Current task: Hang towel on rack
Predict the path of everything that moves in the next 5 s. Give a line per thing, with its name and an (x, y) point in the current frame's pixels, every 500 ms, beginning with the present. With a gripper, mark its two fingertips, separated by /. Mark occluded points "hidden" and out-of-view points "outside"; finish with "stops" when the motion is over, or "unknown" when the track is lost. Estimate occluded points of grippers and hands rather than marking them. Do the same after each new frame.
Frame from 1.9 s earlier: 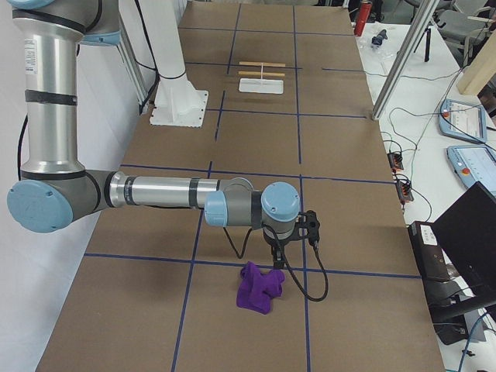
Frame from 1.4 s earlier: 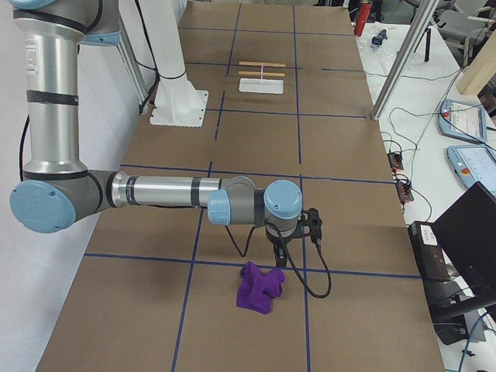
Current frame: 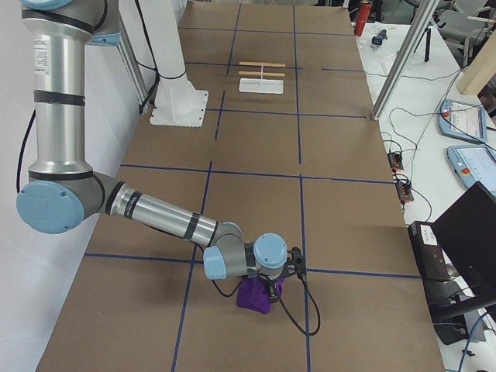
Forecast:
purple towel: (259, 288) (259, 288) (265, 283) (284, 268) (302, 253) (321, 198) (329, 144) (305, 106) (293, 96) (282, 90) (277, 87)
robot's left gripper: outside outside outside outside outside outside/(299, 4) (307, 10)/(307, 14) (309, 27)/(313, 27) (301, 41)/(305, 39) (292, 57)/(295, 55) (290, 62)/(292, 61)
robot's right gripper: (262, 269)/(268, 295) (257, 274)/(262, 300) (257, 281)/(260, 296) (263, 283)/(264, 285) (292, 253)/(293, 255) (327, 196)/(328, 197) (327, 131)/(327, 132) (303, 96)/(303, 98) (280, 83)/(281, 84) (275, 81)/(276, 82) (273, 81)/(274, 82)

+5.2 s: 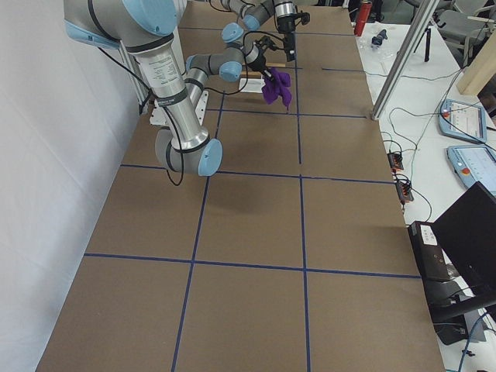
robot's left gripper: (289, 64)/(291, 63) (286, 69)/(287, 68) (282, 73)/(283, 73) (280, 75)/(281, 75) (280, 76)/(280, 76) (279, 75)/(279, 75) (279, 75)/(279, 75) (280, 72)/(280, 72) (280, 65)/(281, 65) (286, 53)/(286, 53) (277, 55)/(277, 55)
robot's right gripper: (272, 80)/(273, 81) (270, 77)/(271, 78) (270, 77)/(271, 77) (270, 77)/(271, 78) (270, 77)/(271, 78) (269, 77)/(270, 78) (259, 72)/(268, 80) (245, 73)/(256, 83) (250, 89)/(260, 101) (268, 114)/(279, 128) (284, 135)/(294, 151)

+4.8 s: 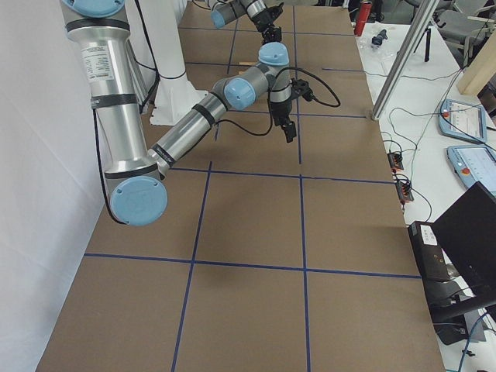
robot's left gripper: (281, 55)/(281, 55) (273, 51)/(273, 51) (274, 50)/(274, 50) (274, 53)/(274, 53) (272, 56)/(275, 55) (268, 51)/(275, 52) (283, 28)/(286, 32) (291, 5)/(291, 14) outside/(288, 0) outside/(283, 0) outside
robot's right gripper: (279, 127)/(290, 142) (286, 142)/(296, 159) (287, 145)/(296, 163) (287, 145)/(297, 162) (287, 147)/(296, 165) (283, 161)/(289, 181) (285, 174)/(290, 194) (286, 191)/(291, 213) (290, 223)/(293, 250) (287, 238)/(287, 267) (285, 240)/(284, 269)

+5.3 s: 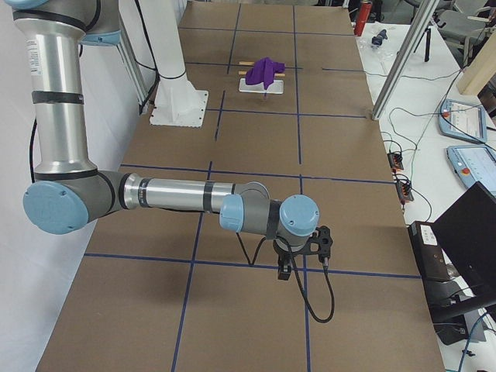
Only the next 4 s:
robot's right gripper: (283, 242)/(282, 271) (282, 243)/(281, 272) (282, 242)/(281, 271) (282, 243)/(281, 272) (282, 250)/(281, 279) (281, 253)/(281, 282) (281, 251)/(281, 280) stops

